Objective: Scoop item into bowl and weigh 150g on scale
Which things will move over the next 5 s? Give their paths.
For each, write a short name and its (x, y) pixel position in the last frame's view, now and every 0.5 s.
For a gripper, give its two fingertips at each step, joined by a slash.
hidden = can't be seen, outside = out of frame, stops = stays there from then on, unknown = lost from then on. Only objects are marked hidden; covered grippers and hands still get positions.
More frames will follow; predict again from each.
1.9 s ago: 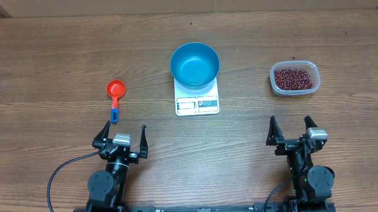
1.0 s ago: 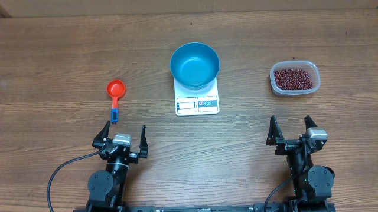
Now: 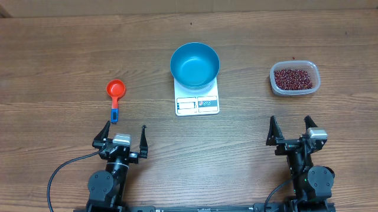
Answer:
red measuring scoop with blue handle tip: (116, 98) (116, 98) (116, 98) (116, 98) (116, 98) (116, 98) (116, 98) (116, 98) (116, 98) (118, 96) (121, 92)
robot's left gripper: (111, 122)/(143, 127) (111, 122)/(143, 127) (111, 122)/(143, 127) (113, 119)/(145, 126) (109, 108)/(144, 118) (110, 71)/(144, 80) (125, 84)/(147, 86) (100, 90)/(122, 85) (100, 85)/(110, 84) (104, 92)/(112, 92) (113, 91)/(113, 91)

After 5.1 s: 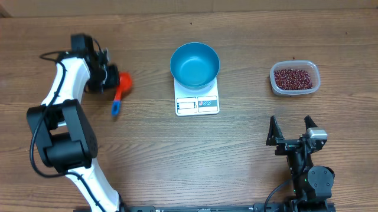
red measuring scoop with blue handle tip: (121, 91) (149, 74) (177, 58) (188, 49) (187, 54) (187, 61) (188, 66) (189, 67) (190, 68) stops
robot's left gripper: (118, 82)/(118, 82) (148, 38)/(148, 38) (181, 46)/(181, 46) (179, 45)/(179, 45) (175, 57)/(176, 57) (174, 64)/(174, 64) (176, 72)/(176, 71) (178, 72)/(178, 72) (181, 73)/(181, 73) (181, 72)/(181, 71) (184, 72)/(184, 72)
robot's right gripper: (273, 118)/(304, 117) (273, 117)/(305, 116) (263, 120)/(288, 118) (262, 108)/(284, 104) (240, 69)/(255, 66) (215, 69)/(225, 70) (202, 71)/(211, 73) (202, 71)/(208, 73) (199, 72)/(206, 74) stops

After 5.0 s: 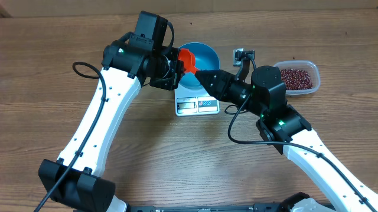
red measuring scoop with blue handle tip: (193, 68) (195, 70) (197, 73) (221, 75) (265, 75) (280, 84) (291, 86) (302, 87) (314, 88) stops
robot's left gripper: (184, 72)/(184, 72) (183, 75)/(184, 71) (181, 80)/(184, 66) (170, 48)/(174, 44) (157, 47)/(182, 42) (168, 49)/(194, 48) (184, 64)/(205, 67) (196, 79)/(210, 83) (201, 101)/(214, 105) (213, 110)/(213, 110) (207, 103)/(207, 103)
robot's right gripper: (198, 74)/(203, 75) (200, 75)/(201, 75) (202, 79)/(202, 79) (223, 78)/(223, 78) (272, 75)/(272, 75) (283, 92)/(283, 92) (290, 87)/(290, 87) (296, 88)/(296, 88) (317, 90)/(317, 90) stops

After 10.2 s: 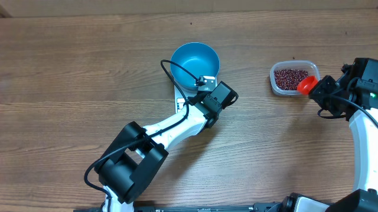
robot's left gripper: (200, 102)/(200, 102) (200, 102)/(200, 102) (200, 102)/(200, 102) (200, 102)/(200, 102) (200, 102)/(200, 102) (200, 102)/(200, 102) (199, 103)/(199, 103) (200, 103)/(200, 103) (199, 105)/(200, 105) (211, 93)/(211, 93) (201, 87)/(202, 87)

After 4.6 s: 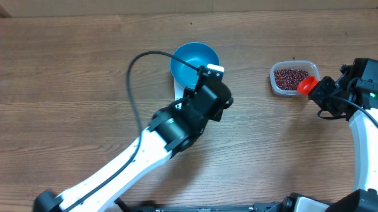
robot's left gripper: (210, 90)/(210, 90) (199, 87)/(200, 88) (182, 81)/(182, 81) (178, 79)/(178, 79) (183, 77)/(183, 77) (174, 66)/(174, 66) (183, 65)/(184, 65) (186, 64)/(186, 64) stops

